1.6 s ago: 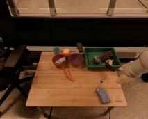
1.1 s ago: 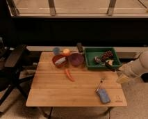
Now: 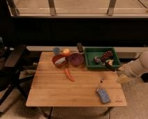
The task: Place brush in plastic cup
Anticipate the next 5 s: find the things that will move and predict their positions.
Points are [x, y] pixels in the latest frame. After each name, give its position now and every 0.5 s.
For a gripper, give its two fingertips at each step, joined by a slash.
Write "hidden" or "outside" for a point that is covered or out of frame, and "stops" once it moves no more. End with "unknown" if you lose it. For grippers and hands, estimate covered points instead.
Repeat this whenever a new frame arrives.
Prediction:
robot's right gripper: [118, 83]/[120, 69] [118, 83]/[120, 69] [118, 82]/[120, 69] [114, 75]/[119, 64] [113, 73]/[119, 63] [110, 70]/[115, 60] [104, 63]/[110, 54] [101, 61]/[107, 52] [101, 61]/[107, 52] [101, 60]/[108, 53] [101, 61]/[109, 55]

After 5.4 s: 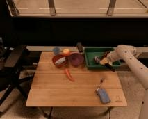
black-handled brush: [105, 64] [105, 64] [105, 63] [106, 61] [103, 57] [96, 55] [92, 55] [89, 55] [78, 54] [71, 53] [70, 53]
robot's right gripper: [101, 63]/[109, 58] [101, 64]/[109, 60] [103, 63]/[106, 62] [105, 60]/[106, 60] [102, 56]/[103, 56] [93, 55]/[93, 55] [90, 56]/[90, 55] [88, 55]/[89, 54] [75, 55]/[75, 54] [70, 54]/[70, 54] [69, 54]/[69, 53]

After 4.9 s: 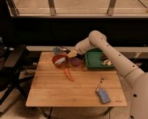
black-handled brush: [71, 53] [65, 51] [64, 51] [62, 52] [59, 52] [59, 52] [60, 51] [62, 51] [63, 51] [59, 52] [59, 52]
robot's right gripper: [70, 54]/[70, 54] [64, 52]/[65, 51] [63, 51]/[64, 51] [62, 52]/[62, 51] [59, 51]/[59, 51] [58, 51]/[59, 51] [59, 50]/[60, 50] [61, 50]/[62, 50] [63, 50]/[64, 50] [59, 51]/[59, 51] [58, 51]/[58, 51]

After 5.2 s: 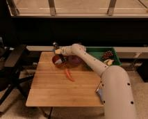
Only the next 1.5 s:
robot's right gripper: [58, 51]/[59, 51] [55, 52]/[62, 51] [54, 52]/[64, 51] [56, 49]/[66, 48]

